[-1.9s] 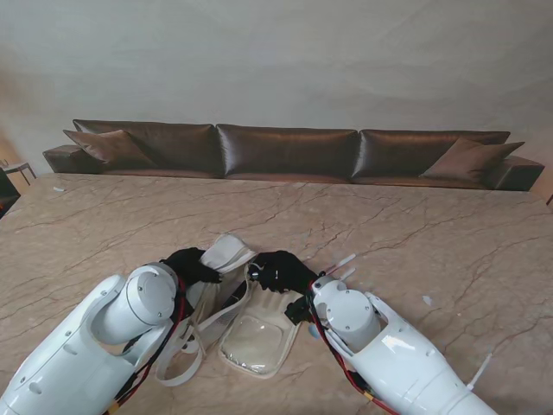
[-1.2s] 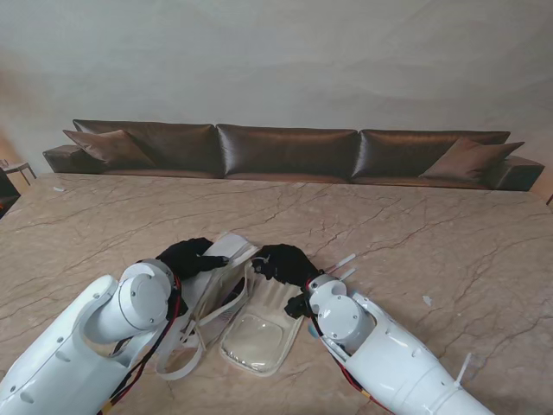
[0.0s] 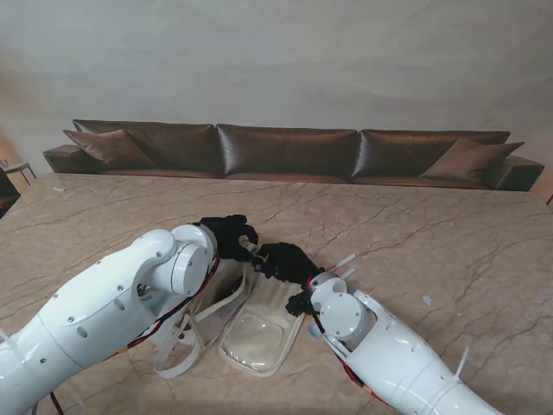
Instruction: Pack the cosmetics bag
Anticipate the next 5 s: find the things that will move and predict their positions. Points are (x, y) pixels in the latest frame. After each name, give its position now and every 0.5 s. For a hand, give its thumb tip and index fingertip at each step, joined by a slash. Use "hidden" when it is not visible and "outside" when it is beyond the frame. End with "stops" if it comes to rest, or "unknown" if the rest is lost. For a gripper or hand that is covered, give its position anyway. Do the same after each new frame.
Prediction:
left robot hand: (251, 258)/(256, 241) (250, 262)/(251, 240) (247, 260)/(250, 243) (243, 256)/(244, 244) (240, 254)/(237, 244) (238, 256)/(234, 246) (237, 260)/(234, 247) (235, 261)/(232, 248) (237, 260)/(233, 248) (239, 257)/(235, 245) (241, 260)/(235, 248)
right robot hand: (256, 266)/(254, 259) (256, 267)/(254, 259) (255, 266)/(252, 259) (252, 267)/(249, 260) (246, 274)/(245, 266) (242, 285)/(239, 277) (244, 288)/(241, 281) (244, 288)/(242, 281) (243, 292)/(241, 284) (247, 290)/(244, 282) (250, 284)/(248, 276)

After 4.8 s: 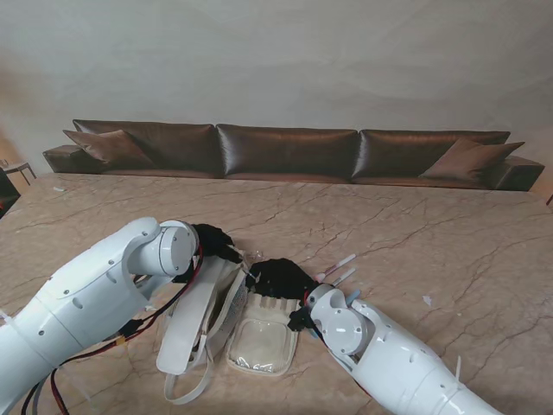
cream cosmetics bag: (228, 311) (240, 311) (241, 311) (242, 311) (242, 312) (242, 312) (240, 311) (237, 310) stops
left robot hand: (240, 260)/(234, 248) (243, 260)/(236, 247) (241, 259)/(234, 247) (239, 259)/(230, 248) (237, 264)/(230, 250) (236, 267)/(229, 252) (234, 266)/(227, 250) (231, 264)/(224, 248) (229, 264)/(221, 248) (226, 260)/(218, 246) (227, 259)/(218, 245)
right robot hand: (250, 287)/(247, 279) (252, 279)/(249, 272) (249, 279)/(247, 270) (244, 288)/(242, 279) (243, 294)/(240, 285) (243, 294)/(239, 286) (242, 293)/(239, 285) (239, 299)/(236, 290) (235, 316)/(231, 306) (234, 339)/(231, 327) (233, 354)/(229, 345)

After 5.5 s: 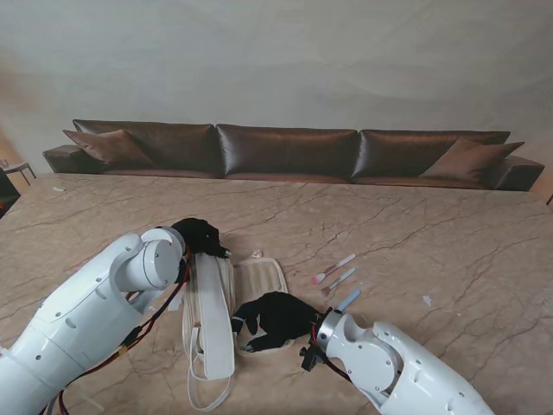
cream cosmetics bag: (237, 307) (240, 306) (241, 305) (240, 305) (240, 304) (240, 303) (240, 302) (242, 302) (241, 302) (240, 300) (236, 293)
left robot hand: (229, 255)/(219, 241) (232, 254)/(223, 241) (233, 252)/(225, 238) (233, 247)/(225, 232) (233, 243)/(225, 226) (228, 245)/(212, 225) (219, 259)/(186, 241) (220, 270)/(184, 256) (219, 278)/(190, 261) (219, 282)/(196, 262) (218, 269)/(202, 245)
right robot hand: (246, 348)/(235, 330) (255, 343)/(241, 305) (262, 333)/(251, 284) (273, 319)/(267, 274) (285, 305)/(283, 265) (289, 300)/(289, 261) (289, 301)/(290, 262) (291, 301)/(291, 265) (292, 300)/(292, 265) (295, 297)/(293, 263) (303, 286)/(300, 258)

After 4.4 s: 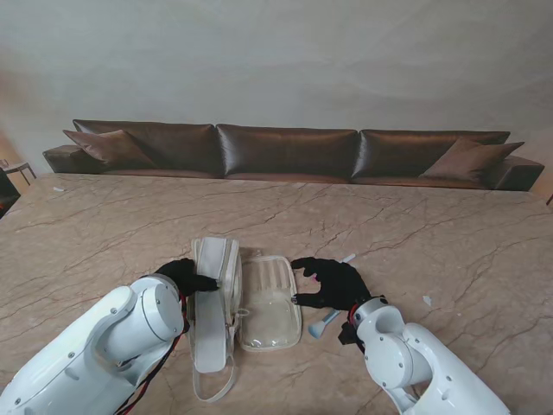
cream cosmetics bag: (241, 302) (237, 294) (233, 287) stops
left robot hand: (219, 284)/(195, 265) (218, 271)/(201, 249) (218, 258)/(207, 232) (217, 253)/(208, 227) (219, 252)/(210, 226) (222, 252)/(213, 226) stops
right robot hand: (293, 299)/(292, 265) (301, 288)/(299, 259) (309, 277)/(306, 253) (333, 277)/(321, 261) (349, 275)/(335, 262) (347, 270)/(335, 259) (345, 268)/(334, 256) (343, 268)/(332, 256) (341, 268)/(330, 258) (341, 269)/(333, 262) (340, 268)/(334, 264)

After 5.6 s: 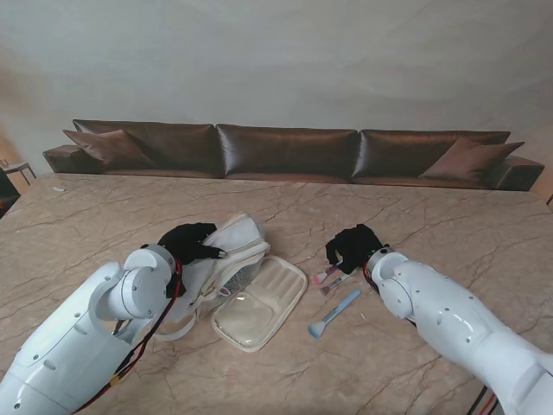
pink-bristled makeup brush: (334, 269) (333, 262) (303, 262) (268, 278) (254, 294) (256, 298) (258, 302) (261, 305) (266, 302) (272, 301) (276, 301)
right robot hand: (339, 267)/(333, 263) (340, 261)/(334, 257) (312, 261)/(304, 257) (278, 277)/(269, 272) (263, 292)/(255, 288) (265, 296)/(257, 292) (268, 299)/(259, 295) (270, 301)/(262, 298) (274, 298)/(266, 295) (280, 296)/(272, 294) (284, 294)/(276, 292)

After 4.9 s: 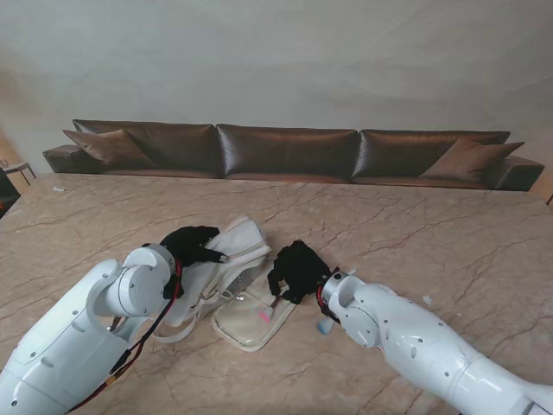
brown-bristled makeup brush: (339, 281) (339, 281) (339, 281) (339, 281) (339, 281) (339, 281) (339, 281) (338, 281) (338, 280) (335, 279) (320, 274)
right robot hand: (283, 295)/(276, 293) (287, 291)/(277, 286) (308, 290)/(297, 283) (329, 289)/(316, 279) (349, 289)/(335, 276) (346, 287)/(334, 277) (343, 285)/(334, 278) (340, 282)/(334, 278) (339, 281)/(333, 278) (336, 280)/(330, 277) (321, 277)/(314, 273)

